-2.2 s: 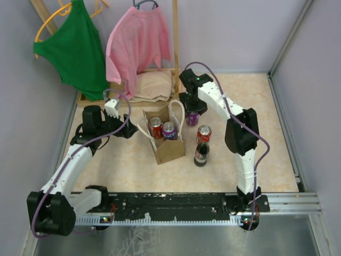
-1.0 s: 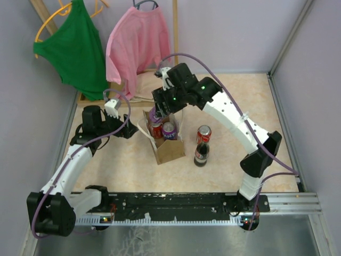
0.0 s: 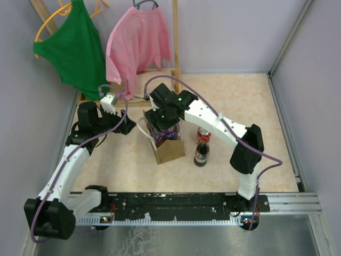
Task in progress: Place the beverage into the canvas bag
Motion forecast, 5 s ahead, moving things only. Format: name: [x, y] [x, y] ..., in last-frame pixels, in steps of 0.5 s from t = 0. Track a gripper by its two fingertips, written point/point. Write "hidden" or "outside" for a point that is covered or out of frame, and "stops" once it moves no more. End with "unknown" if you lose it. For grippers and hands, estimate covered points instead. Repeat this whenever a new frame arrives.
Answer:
robot's right gripper: [156, 134]/[167, 127] [156, 136]/[166, 129] [155, 139]/[165, 132] [154, 139]/[164, 131] [154, 139]/[164, 131] [152, 139]/[162, 130] [149, 107]/[163, 98] [203, 101]/[219, 100] [198, 122]/[213, 121] [196, 133]/[210, 131] [198, 135]/[210, 133]

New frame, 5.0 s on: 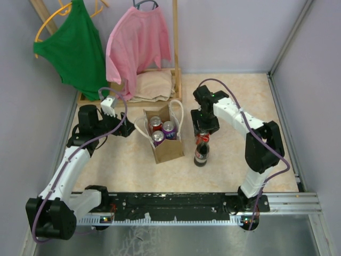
red soda can: [202, 135] [201, 112] [185, 84] [164, 106] [169, 127] [175, 138] [176, 137] [175, 138] [174, 140] stops
robot's right gripper: [198, 135]/[209, 133] [197, 111]/[210, 109] [183, 84]/[197, 81] [159, 108]/[171, 102] [165, 129]/[176, 122] [171, 139]/[181, 131] [169, 140]/[180, 132] [169, 141]/[179, 133] [169, 145]/[179, 137] [168, 147]/[179, 138] [162, 134]/[175, 125]

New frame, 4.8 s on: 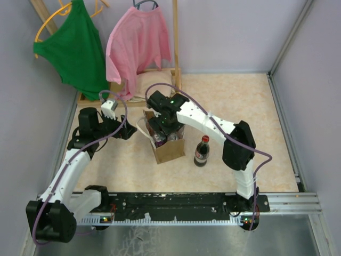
cola bottle with red cap: [202, 153] [202, 153] [202, 153] [202, 153] [202, 153] [202, 153] [202, 153] [202, 153] [199, 145] [200, 129] [199, 112]
robot's right gripper: [164, 140]/[176, 130] [161, 109]/[177, 102] [202, 111]/[218, 109] [199, 130]/[214, 128] [196, 141]/[211, 138] [199, 145]/[211, 143] [202, 144]/[209, 143] [203, 144]/[209, 143] [200, 137]/[205, 135] [200, 122]/[206, 121] [198, 100]/[203, 99]

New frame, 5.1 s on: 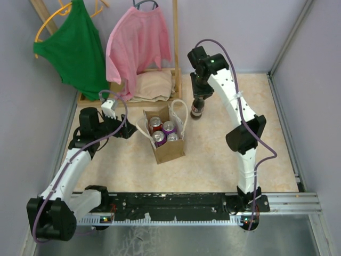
cola bottle with red cap: [198, 107] [193, 94] [184, 86] [172, 89] [161, 105] [168, 108] [169, 108] [171, 107] [170, 109] [169, 112] [167, 113]
robot's right gripper: [198, 99]/[203, 98] [197, 87]/[202, 87] [190, 80]/[195, 80] [176, 81]/[182, 80] [170, 96]/[175, 94] [175, 98]/[181, 97] [175, 98]/[180, 96] [177, 96]/[183, 95] [175, 98]/[180, 97] [171, 103]/[176, 101] [167, 105]/[171, 103]

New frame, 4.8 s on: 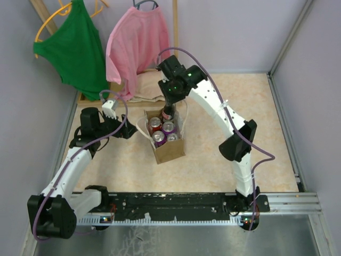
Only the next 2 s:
robot's left gripper: [125, 125]/[137, 128] [125, 125]/[137, 128] [125, 125]/[137, 128] [124, 124]/[137, 128] [118, 113]/[132, 119]
robot's right gripper: [168, 104]/[173, 102] [164, 107]/[169, 104] [157, 108]/[167, 103] [152, 109]/[168, 100] [164, 87]/[184, 83]

